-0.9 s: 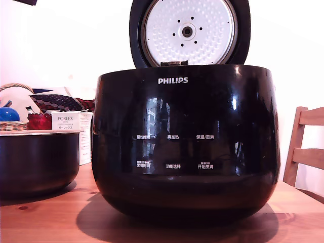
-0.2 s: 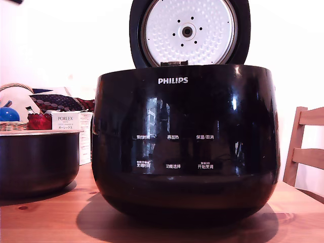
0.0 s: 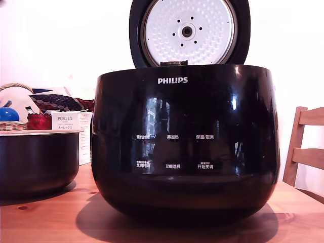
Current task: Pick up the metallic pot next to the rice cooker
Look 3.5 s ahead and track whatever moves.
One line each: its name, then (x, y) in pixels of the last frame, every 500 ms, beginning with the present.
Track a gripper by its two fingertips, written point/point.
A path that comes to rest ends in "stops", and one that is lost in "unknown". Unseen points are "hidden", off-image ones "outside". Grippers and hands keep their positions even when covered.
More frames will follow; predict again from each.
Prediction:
dark metallic pot: (29, 164) (29, 164) (29, 164) (29, 164) (29, 164) (28, 164) (22, 161) (22, 147)
black robot gripper: outside outside outside (0, 133)/(4, 123) (0, 146)/(9, 138) (0, 151)/(8, 144) (0, 146)/(0, 143) (0, 129)/(0, 127)

